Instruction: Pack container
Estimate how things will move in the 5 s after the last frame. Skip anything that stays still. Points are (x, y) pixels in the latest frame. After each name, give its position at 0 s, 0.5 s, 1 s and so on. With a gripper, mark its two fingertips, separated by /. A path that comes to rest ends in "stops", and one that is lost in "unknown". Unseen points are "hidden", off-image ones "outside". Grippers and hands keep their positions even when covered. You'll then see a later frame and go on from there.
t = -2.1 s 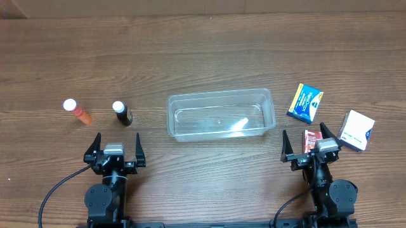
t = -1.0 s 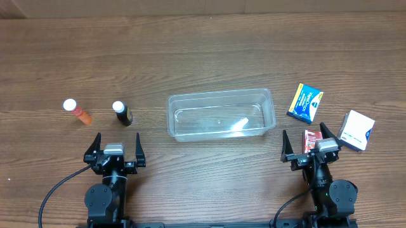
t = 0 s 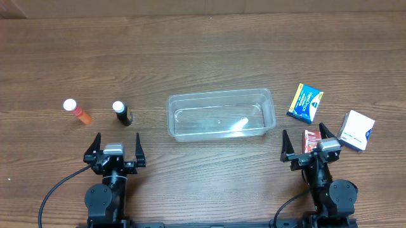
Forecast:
robot's left gripper: (101, 135)/(137, 135) (93, 132)/(130, 130) (90, 112)/(128, 108) (97, 121)/(133, 114) (95, 111)/(127, 99) (104, 114)/(134, 106) (116, 113)/(126, 111) (116, 112)/(124, 111) (115, 110)/(123, 108) (150, 87)/(159, 87) (186, 106)/(193, 106)
robot's right gripper: (284, 133)/(318, 126) (288, 129)/(321, 125) (292, 102)/(326, 104) (291, 109)/(324, 114) stops

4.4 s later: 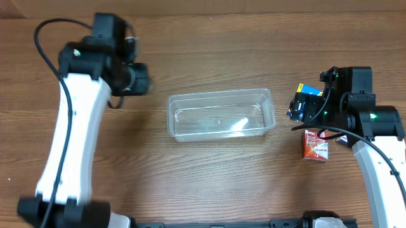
robot's left gripper: (136, 87)/(145, 86) (185, 104)/(193, 104) (185, 109)/(192, 109) (176, 107)/(183, 106) (176, 109)/(184, 109) (171, 104)/(189, 105) (84, 81)/(124, 69) (52, 106)/(82, 85) (65, 117)/(91, 100) (72, 113)/(84, 106) (75, 113)/(82, 109)

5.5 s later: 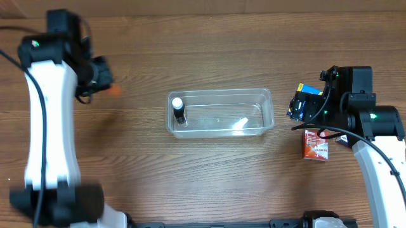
orange tube with white cap: (105, 86) (171, 108) (176, 123) stops
robot's left gripper: (103, 87)/(110, 84) (168, 110)/(177, 110) (171, 123)/(179, 123) (172, 124)/(180, 124) (169, 123)/(183, 123) (161, 90)/(195, 92) (99, 79)/(135, 67) (96, 78)/(131, 65) stops
robot's right gripper: (291, 107)/(325, 112) (291, 107)/(325, 112) (291, 107)/(325, 112) (291, 107)/(325, 112) (291, 107)/(325, 112) (291, 107)/(324, 112) (322, 69)/(358, 82) (302, 89)/(332, 100) (295, 97)/(323, 108) (294, 101)/(321, 110) (293, 102)/(319, 112)

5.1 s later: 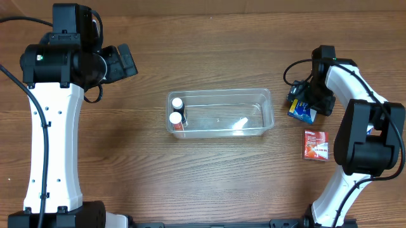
blue and yellow VapoDrops box: (306, 104) (306, 104) (308, 100) (284, 86) (258, 94) (255, 104) (252, 107) (249, 113) stops
robot's right gripper: (293, 103)/(318, 113) (294, 104)/(316, 112) (298, 98)/(319, 106) (269, 81)/(295, 81) (247, 102)/(270, 99) (244, 109)/(267, 105) (243, 113)/(265, 109) (239, 112)/(267, 107) (316, 56)/(352, 71) (362, 103)/(391, 123) (348, 117)/(376, 133)

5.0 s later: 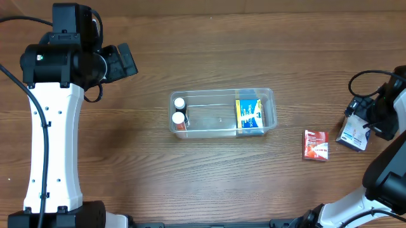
white and navy box: (356, 130) (356, 130) (356, 129) (355, 127) (344, 119) (294, 86) (266, 90) (245, 102) (223, 115) stops
robot's right gripper: (348, 117)/(376, 133) (342, 124)/(368, 141) (339, 126)/(364, 143) (341, 127)/(359, 139) (346, 109)/(365, 122) (285, 84)/(309, 85) (222, 101)/(244, 98) (217, 113)/(239, 112) (214, 116)/(241, 115) (221, 117)/(245, 115) (309, 85)/(345, 100)

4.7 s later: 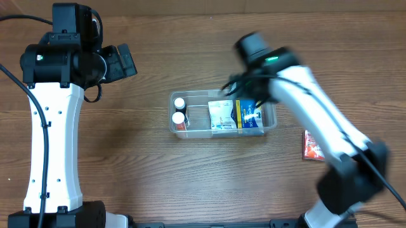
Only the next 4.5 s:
red medicine box: (315, 145) (315, 145) (315, 145) (315, 145) (315, 145) (315, 146) (313, 146) (299, 132) (277, 109) (256, 86)
robot's right gripper: (238, 93)/(269, 95) (306, 100)/(341, 115) (302, 128)/(335, 136) (299, 136)/(330, 141) (306, 135)/(336, 145) (297, 144)/(325, 153) (300, 146)/(320, 153) (302, 142)/(323, 149) (292, 92)/(317, 94) (248, 98)/(272, 96)

